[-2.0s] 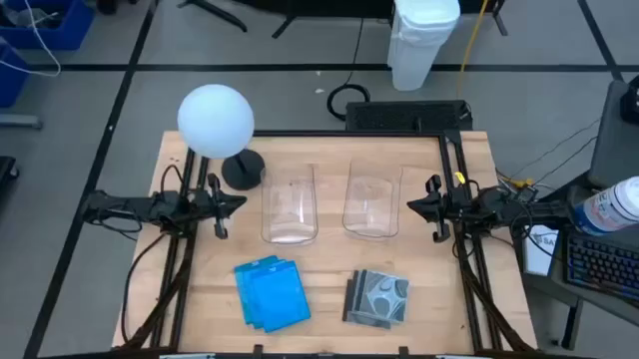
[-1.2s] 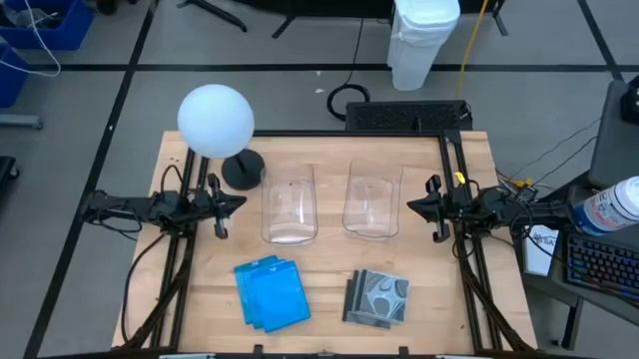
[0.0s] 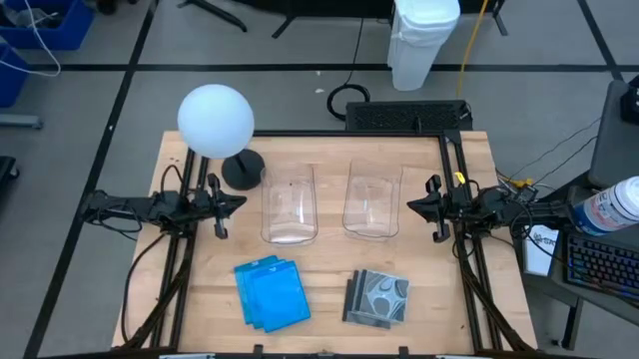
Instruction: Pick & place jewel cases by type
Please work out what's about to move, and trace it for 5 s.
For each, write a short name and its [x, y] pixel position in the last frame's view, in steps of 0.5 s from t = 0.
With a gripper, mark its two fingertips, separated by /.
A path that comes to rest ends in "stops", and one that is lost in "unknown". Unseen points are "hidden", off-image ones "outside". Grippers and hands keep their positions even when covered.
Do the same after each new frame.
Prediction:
robot's right gripper: [405, 206]/[405, 206] [405, 206]/[405, 206] [405, 206]/[405, 206] [405, 206]/[405, 206] [405, 206]/[405, 206] [405, 206]/[405, 206] [408, 204]/[408, 204] [408, 195]/[408, 194] [401, 217]/[400, 213] [424, 279]/[423, 276] [420, 297]/[421, 295]

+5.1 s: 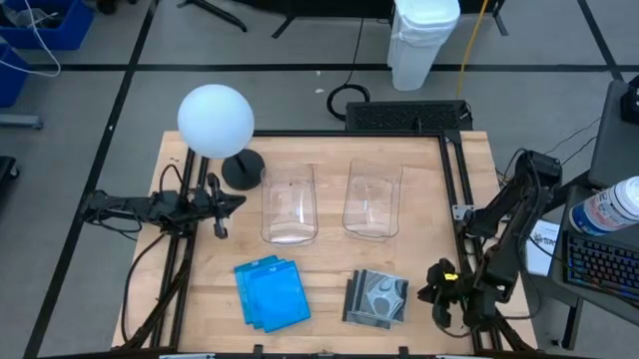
robot's right gripper: [418, 299]/[418, 297] [418, 304]/[418, 302] [419, 296]/[420, 294] [415, 299]/[417, 294] [407, 287]/[411, 281] [403, 281]/[409, 275] [402, 279]/[408, 272] [403, 277]/[406, 272] [404, 275]/[405, 273] [401, 279]/[402, 277] [400, 283]/[400, 280]

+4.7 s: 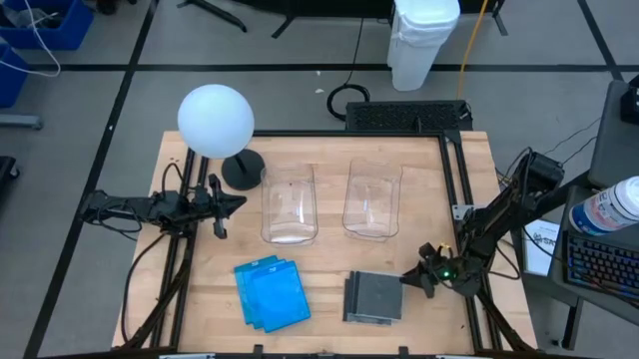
black jewel case: [378, 296] [378, 302] [378, 307] stops
robot's right gripper: [400, 280]/[401, 278] [400, 285]/[400, 283] [401, 286]/[400, 283] [426, 325]/[426, 324] [414, 308]/[416, 301] [408, 299]/[412, 293] [404, 300]/[411, 294] [399, 293]/[406, 287] [395, 290]/[401, 283] [397, 287]/[400, 283] [398, 286]/[399, 284]

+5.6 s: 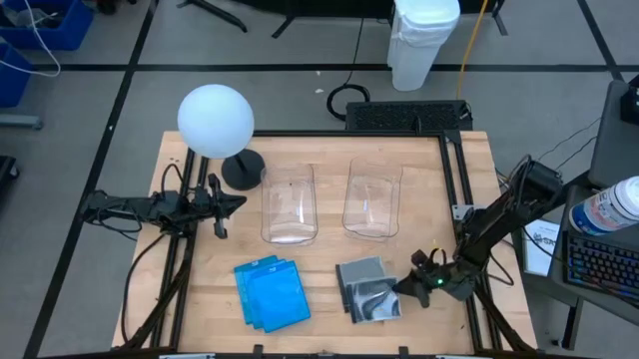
black jewel case: [373, 300] [374, 295] [371, 277] [364, 241] [366, 218] [374, 207] [379, 200] [367, 207] [364, 213] stops
robot's right gripper: [392, 291]/[393, 289] [395, 289]/[394, 288] [395, 271]/[394, 269] [393, 239]/[393, 236] [389, 220]/[390, 218] [401, 191]/[402, 189] [394, 194]/[396, 193] [379, 198]/[381, 197] [382, 207]/[386, 205] [382, 207]/[389, 202] [384, 205]/[389, 200]

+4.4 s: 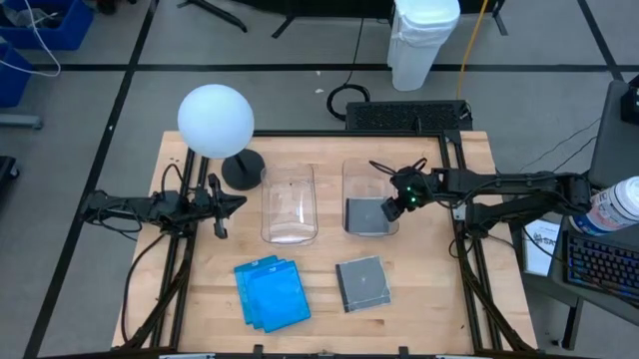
robot's left gripper: [248, 197]/[248, 199] [248, 197]/[248, 199] [248, 197]/[248, 199] [248, 197]/[248, 199] [248, 198]/[248, 199] [246, 195]/[246, 196] [252, 209]/[252, 211] [262, 222]/[261, 224] [302, 270]/[301, 272] [346, 288]/[345, 290] [350, 285]/[341, 292]
robot's right gripper: [382, 207]/[389, 202] [382, 207]/[388, 202] [410, 215]/[410, 214] [385, 257]/[385, 256] [389, 257]/[389, 257] [390, 264]/[390, 264] [389, 263]/[389, 263] [394, 272]/[394, 272] [395, 274]/[395, 274] [399, 284]/[399, 284] [399, 283]/[397, 277]

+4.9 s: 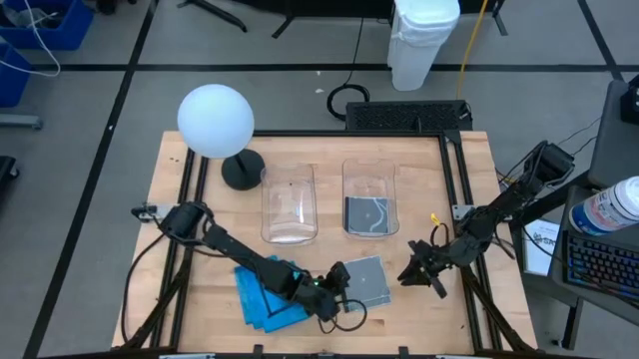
robot's left gripper: [350, 284]/[342, 291] [347, 283]/[337, 290] [349, 277]/[339, 283] [349, 276]/[340, 281] [352, 270]/[343, 276] [356, 271]/[347, 278] [357, 271]/[348, 278] [357, 271]/[348, 279] [358, 271]/[349, 278] [357, 271]/[348, 279] [356, 267]/[347, 273]
robot's right gripper: [400, 285]/[398, 280] [391, 268]/[391, 262] [390, 264]/[391, 259] [390, 264]/[391, 259] [390, 264]/[391, 258] [398, 272]/[400, 267] [397, 271]/[400, 267] [396, 274]/[399, 272] [391, 278]/[395, 276] [396, 283]/[399, 281] [399, 278]/[403, 275]

